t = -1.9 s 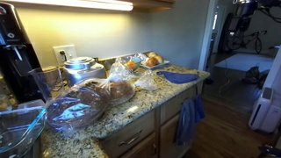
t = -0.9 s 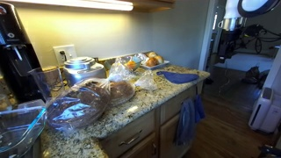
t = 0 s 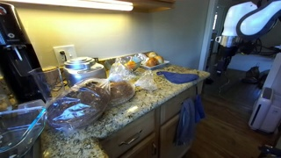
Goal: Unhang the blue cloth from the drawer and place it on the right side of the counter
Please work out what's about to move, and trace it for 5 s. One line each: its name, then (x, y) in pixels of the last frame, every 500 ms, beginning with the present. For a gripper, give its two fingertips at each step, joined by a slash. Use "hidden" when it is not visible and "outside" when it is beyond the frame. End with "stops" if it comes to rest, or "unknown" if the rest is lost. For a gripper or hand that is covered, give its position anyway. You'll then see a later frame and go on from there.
black robot gripper: (219, 76)/(218, 72) (217, 87)/(216, 82) (215, 94)/(215, 89) (216, 97)/(215, 92) (214, 101)/(215, 96) (213, 104)/(214, 99) (210, 104)/(211, 99) (206, 105)/(207, 100) (202, 105)/(203, 100) (199, 104)/(200, 99) (200, 105)/(200, 100)

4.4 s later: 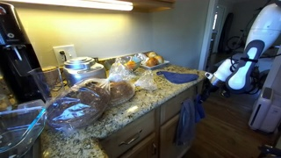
blue cloth: (199, 109) (199, 109) (199, 109) (198, 109) (199, 110) (201, 109) (202, 108) (204, 106) (204, 102) (205, 96) (205, 89)
black robot gripper: (198, 104)/(200, 99) (199, 105)/(200, 100) (200, 104)/(200, 100) (199, 101)/(199, 99) (201, 101)/(201, 100) (203, 99)/(203, 98) (206, 97)/(205, 95) (208, 94)/(208, 93) (208, 89)/(207, 88) (207, 83)/(206, 82) (205, 76)/(204, 75)

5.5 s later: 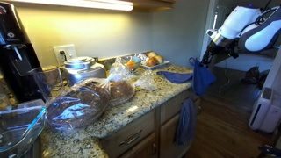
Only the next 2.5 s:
blue cloth: (202, 77) (196, 65) (191, 64) (190, 70) (191, 77) (190, 77)
black robot gripper: (202, 65)/(200, 64) (195, 53)/(194, 52) (189, 52)/(187, 52) (183, 57)/(181, 54) (179, 61)/(176, 56) (181, 60)/(178, 51)

